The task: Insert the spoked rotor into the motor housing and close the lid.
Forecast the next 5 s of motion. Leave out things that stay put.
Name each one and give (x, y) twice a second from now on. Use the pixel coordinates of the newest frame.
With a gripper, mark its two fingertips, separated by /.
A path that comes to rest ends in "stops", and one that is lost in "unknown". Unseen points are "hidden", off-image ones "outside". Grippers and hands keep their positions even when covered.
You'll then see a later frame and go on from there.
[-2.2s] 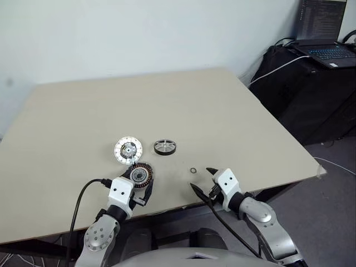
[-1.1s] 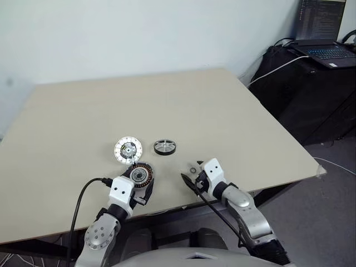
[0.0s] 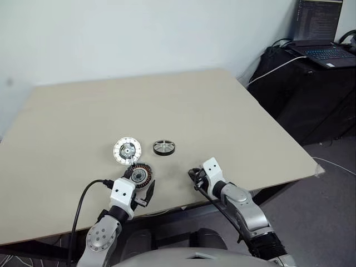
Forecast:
small metal ring: (192, 170) (164, 167) (148, 172) (139, 175) (137, 176) (137, 176) (138, 176) (138, 176) hidden (138, 176) (138, 175)
left gripper: (132, 167)/(155, 179) (114, 165)/(138, 173) (113, 175)/(136, 185) (115, 177)/(138, 187) (118, 175)/(140, 186) (120, 173)/(143, 185) (121, 175)/(144, 186) (130, 178)/(140, 182) (137, 172)/(141, 174) (137, 175)/(139, 176) (135, 172)/(137, 173)
right gripper: (189, 172)/(193, 169) (162, 169)/(165, 164) (147, 173)/(149, 170) (138, 177)/(140, 174) (136, 177)/(139, 174) (136, 177)/(139, 174) (140, 178)/(144, 172) (154, 168)/(157, 165) (172, 165)/(175, 163) (177, 165)/(179, 163) (176, 165)/(179, 163)

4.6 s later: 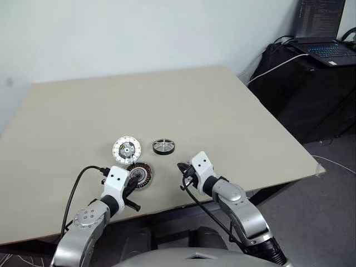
small metal ring: (138, 176) (139, 175) (137, 175) (137, 175) (137, 175) (137, 175) (140, 174) (143, 174) (151, 176) (156, 175) (162, 172)
motor housing with copper coils: (139, 176) (139, 176) (138, 176) (137, 176) (137, 176) (137, 176) (140, 174) (143, 174) (151, 177) (156, 176) (162, 173)
round silver motor lid: (127, 150) (127, 150) (126, 150) (127, 150) (127, 150) (127, 150) (138, 147) (145, 145) (154, 147) (160, 147) (166, 145)
left gripper: (136, 176)/(139, 177) (134, 171)/(136, 172) (130, 161)/(133, 162) (114, 172)/(117, 173) (113, 174)/(116, 175) (115, 174)/(117, 175) (116, 176)/(119, 177) (119, 176)/(122, 177) (121, 175)/(124, 176) (124, 175)/(126, 176) (125, 174)/(128, 175)
right gripper: (177, 165)/(180, 163) (176, 165)/(179, 162) (167, 169)/(169, 165) (149, 191)/(157, 173) (147, 193)/(153, 174) (148, 187)/(151, 175) (149, 183)/(151, 177) (150, 181)/(152, 177) (159, 184)/(161, 180) (165, 184)/(167, 179) (171, 180)/(172, 176)

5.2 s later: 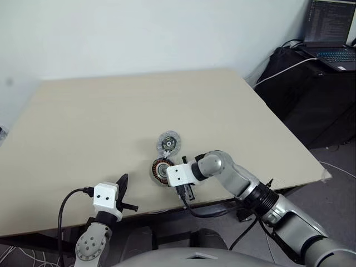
small metal ring: (164, 170) (170, 170) (165, 170) (163, 170) (163, 170) (163, 170) (160, 170) (156, 169) stops
motor housing with copper coils: (164, 171) (170, 171) (165, 171) (163, 171) (163, 171) (163, 171) (160, 171) (156, 170) stops
round silver motor lid: (169, 144) (175, 143) (170, 143) (166, 144) (166, 144) (166, 144) (163, 144) (159, 143) stops
spoked rotor: (168, 147) (167, 147) (167, 148) (168, 150) (168, 150) (168, 150) (165, 149) (161, 149) stops
left gripper: (126, 174)/(128, 175) (126, 173)/(128, 174) (127, 173)/(129, 174) (127, 173)/(130, 174) (129, 174)/(131, 175) (130, 175)/(133, 176) (135, 178)/(138, 179) (140, 181)/(143, 182) (140, 180)/(142, 181) (140, 180)/(142, 181) (138, 183)/(140, 184)
right gripper: (173, 179)/(175, 174) (179, 179)/(180, 174) (173, 180)/(175, 171) (170, 182)/(172, 169) (170, 179)/(172, 170) (170, 176)/(171, 171) (167, 173)/(168, 169) (165, 170)/(166, 166) (165, 168)/(165, 165) (159, 171)/(160, 167) (165, 171)/(165, 164)

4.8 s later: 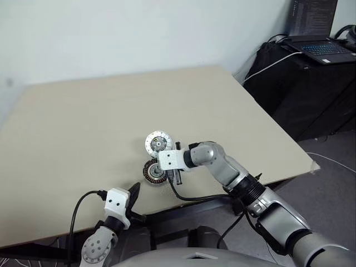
right gripper: (163, 169)/(164, 165) (167, 176)/(168, 162) (166, 174)/(167, 160) (166, 173)/(167, 159) (165, 170)/(166, 159) (164, 168)/(165, 162) (161, 170)/(162, 166) (159, 171)/(160, 167) (158, 172)/(159, 168) (157, 170)/(158, 167) (167, 165)/(169, 162)

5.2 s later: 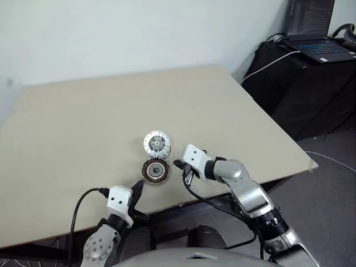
right gripper: (173, 163)/(176, 160) (182, 153)/(195, 150) (180, 145)/(182, 141) (177, 147)/(176, 143) (173, 149)/(172, 146) (172, 149)/(171, 147) (169, 149)/(169, 146) (167, 151)/(168, 149) (165, 153)/(167, 151) stops

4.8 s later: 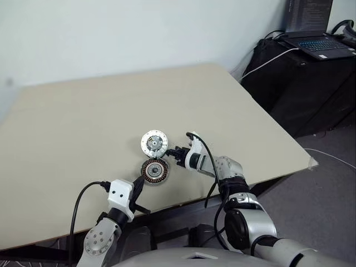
small metal ring: (155, 170) (155, 170) (156, 170) (155, 170) (157, 169) (157, 169) (159, 169) (165, 168) (172, 162) (174, 163) (175, 163)
motor housing with copper coils: (155, 171) (155, 171) (156, 171) (155, 171) (157, 170) (157, 170) (159, 171) (165, 170) (172, 164) (174, 164) (175, 164)
round silver motor lid: (155, 144) (155, 144) (156, 143) (155, 143) (151, 143) (150, 143) (147, 145) (151, 145) (159, 139) (160, 140) (162, 140)
left gripper: (142, 175)/(145, 177) (144, 173)/(146, 175) (142, 173)/(145, 174) (140, 175)/(143, 176) (141, 177)/(143, 178) (141, 177)/(144, 178) (141, 177)/(144, 179) (142, 179)/(144, 180) (142, 179)/(145, 180) (140, 178)/(143, 179) (133, 168)/(136, 169)
right gripper: (165, 154)/(166, 151) (166, 153)/(167, 151) (172, 150)/(172, 147) (170, 169)/(171, 166) (169, 168)/(169, 164) (167, 166)/(168, 163) (169, 167)/(168, 163) (175, 165)/(174, 161) (181, 159)/(180, 155) (180, 150)/(178, 145) (177, 146)/(176, 142)

